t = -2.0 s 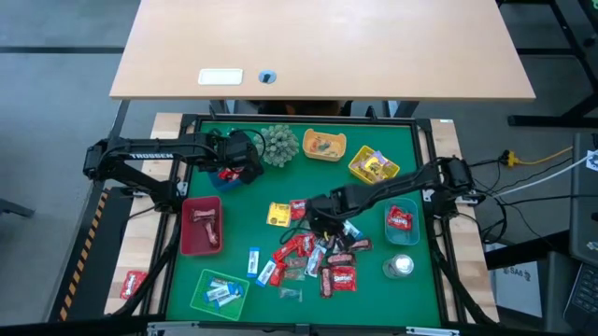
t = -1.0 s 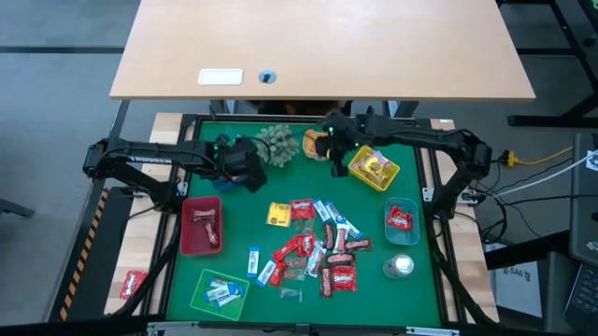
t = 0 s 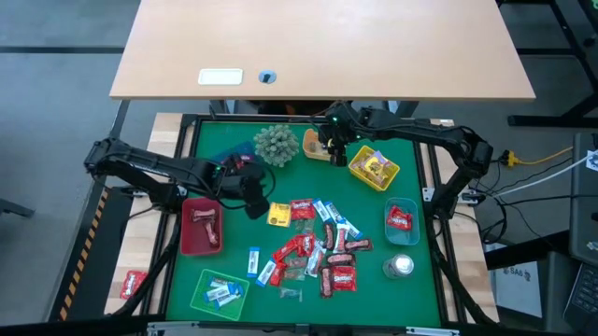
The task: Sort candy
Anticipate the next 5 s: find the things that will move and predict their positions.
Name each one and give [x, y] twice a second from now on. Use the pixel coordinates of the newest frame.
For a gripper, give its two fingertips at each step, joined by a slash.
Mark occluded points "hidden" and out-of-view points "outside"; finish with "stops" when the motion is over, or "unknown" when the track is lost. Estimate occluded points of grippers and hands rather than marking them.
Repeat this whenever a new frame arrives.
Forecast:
robot's left gripper: [263, 180]/[266, 186] [270, 206]/[272, 212] [262, 234]/[268, 240] [251, 255]/[258, 260] [247, 263]/[256, 266] [249, 260]/[258, 263] [249, 260]/[258, 263] [251, 260]/[256, 263] [252, 260]/[257, 263] [249, 267]/[254, 269] [229, 287]/[233, 291]

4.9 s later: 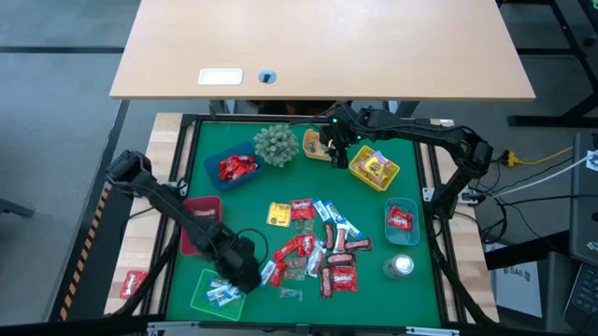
robot's left gripper: [234, 282]/[239, 285] [212, 298]/[218, 303] [228, 287]/[236, 293] [272, 259]/[278, 264] [271, 266]/[277, 272] [279, 267]/[284, 274] [279, 266]/[285, 272] [280, 267]/[283, 270] [284, 249]/[284, 249] [250, 175]/[251, 176] [232, 148]/[234, 150]
robot's right gripper: [326, 152]/[326, 141] [329, 155]/[329, 144] [329, 155]/[330, 144] [331, 156]/[331, 145] [331, 156]/[331, 145] [331, 156]/[331, 145] [331, 156]/[331, 145] [331, 156]/[331, 145] [329, 157]/[329, 146] [324, 174]/[322, 165] [314, 200]/[310, 189]

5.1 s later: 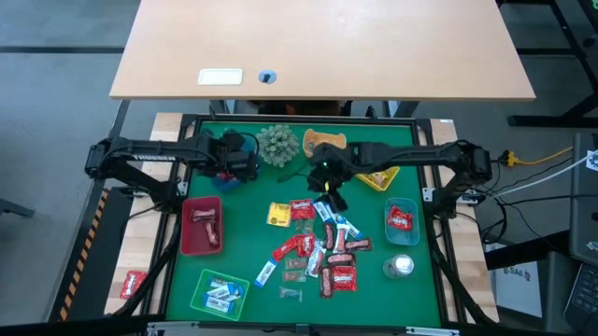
red candy bar: [285, 248] [285, 248] [285, 248] [285, 248] [285, 248] [284, 248] [281, 247] [271, 238] [251, 195] [244, 166] [242, 158]
robot's left gripper: [231, 146]/[234, 149] [229, 144]/[234, 149] [238, 143]/[245, 147] [240, 143]/[246, 147] [240, 143]/[247, 147] [241, 142]/[247, 147] [241, 144]/[247, 148] [241, 149]/[246, 154] [235, 162]/[239, 168] [230, 159]/[234, 164] [231, 158]/[235, 164]
robot's right gripper: [314, 202]/[309, 191] [314, 209]/[308, 197] [315, 230]/[308, 218] [299, 245]/[293, 233] [292, 250]/[287, 239] [294, 251]/[289, 240] [292, 248]/[290, 242] [280, 247]/[277, 241] [261, 197]/[260, 191] [253, 162]/[252, 156] [247, 159]/[247, 152]

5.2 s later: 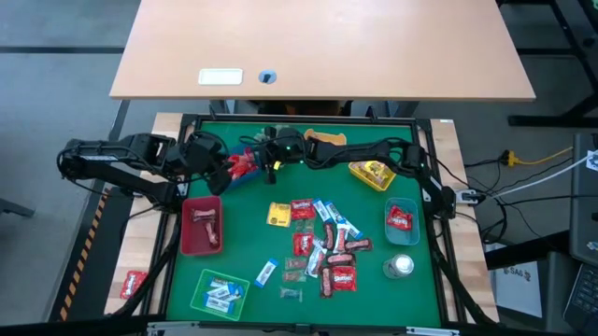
yellow candy packet: [278, 215] [278, 215] [278, 215] [278, 215] [278, 215] [278, 215] [278, 215] [278, 215] [279, 215] [283, 214] [299, 209]
robot's left gripper: [231, 158]/[235, 164] [231, 158]/[235, 164] [235, 161]/[239, 167] [240, 166]/[245, 172] [248, 169]/[253, 175] [257, 175]/[261, 181] [266, 188]/[270, 194] [271, 191]/[273, 197] stops
robot's right gripper: [247, 160]/[247, 150] [253, 168]/[254, 153] [292, 187]/[290, 172] [327, 199]/[323, 184] [346, 205]/[343, 191] [347, 207]/[344, 193] [335, 205]/[333, 191] [296, 203]/[296, 189] [286, 213]/[285, 200] [284, 216]/[284, 206] [284, 213]/[284, 212]

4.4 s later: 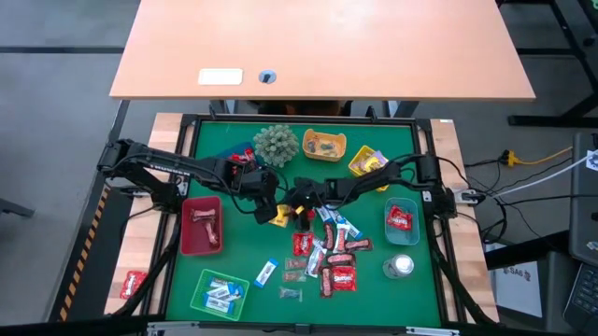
yellow candy packet: [279, 216] [296, 210] [312, 204] [338, 186] [369, 170] [373, 168] [374, 168] [374, 167] [375, 166] hidden hidden
robot's right gripper: [284, 217]/[284, 205] [284, 213]/[284, 212] [295, 207]/[295, 206] [344, 184]/[344, 182] [381, 167]/[382, 165] [389, 171]/[390, 169] [387, 173]/[388, 170] [385, 173]/[388, 164] [370, 174]/[372, 165] [340, 190]/[340, 181] [331, 203]/[330, 194]

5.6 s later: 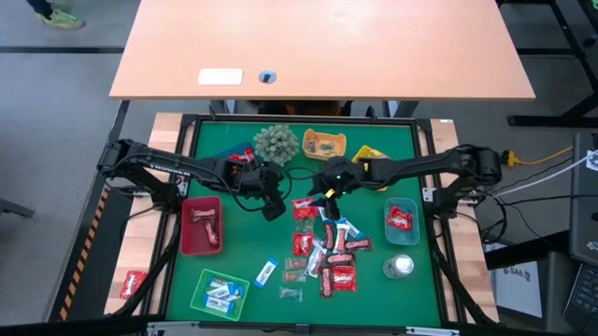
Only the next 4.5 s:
red Skittles packet: [304, 208] [304, 208] [304, 208] [306, 209] [308, 209] [309, 208] [320, 205] [347, 208] [369, 214] [386, 231]
robot's left gripper: [280, 187]/[283, 194] [280, 187]/[283, 193] [280, 187]/[283, 193] [280, 187]/[283, 193] [280, 187]/[283, 193] [280, 187]/[283, 193] [280, 187]/[284, 193] [287, 184]/[290, 190] [298, 179]/[301, 186] [298, 179]/[301, 186]
robot's right gripper: [309, 205]/[308, 195] [302, 209]/[301, 200] [303, 206]/[304, 197] [307, 207]/[307, 198] [307, 205]/[307, 204] [308, 203]/[308, 203] [319, 199]/[319, 198] [348, 201]/[348, 201] [367, 207]/[367, 207] [392, 220]/[392, 220]

